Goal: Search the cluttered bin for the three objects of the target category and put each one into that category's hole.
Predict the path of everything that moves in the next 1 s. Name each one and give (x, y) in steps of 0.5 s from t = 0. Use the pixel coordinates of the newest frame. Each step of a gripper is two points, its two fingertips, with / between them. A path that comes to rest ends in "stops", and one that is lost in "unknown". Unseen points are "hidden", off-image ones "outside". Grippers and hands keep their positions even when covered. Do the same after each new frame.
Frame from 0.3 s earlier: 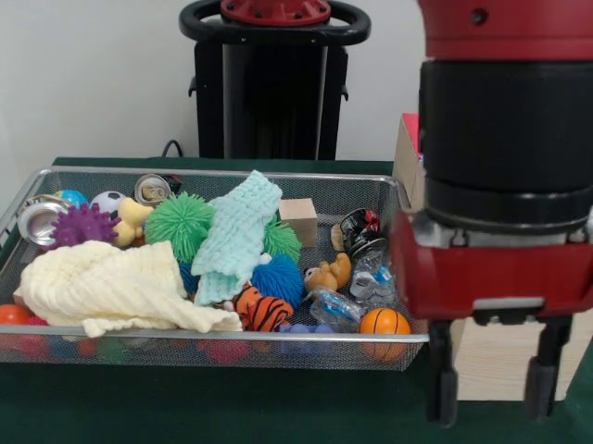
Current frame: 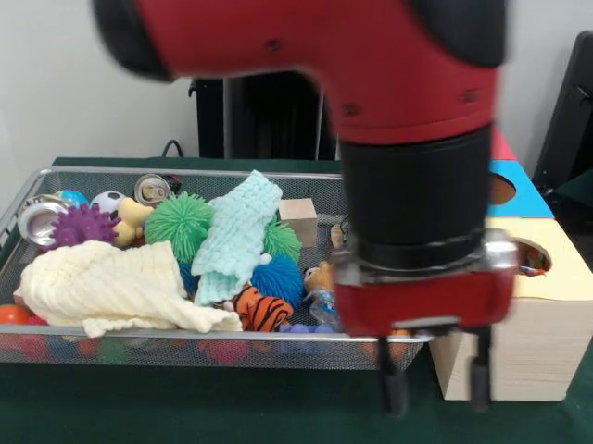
gripper: (474, 416)/(411, 422) (231, 357)/(178, 356) (215, 313)/(164, 312)

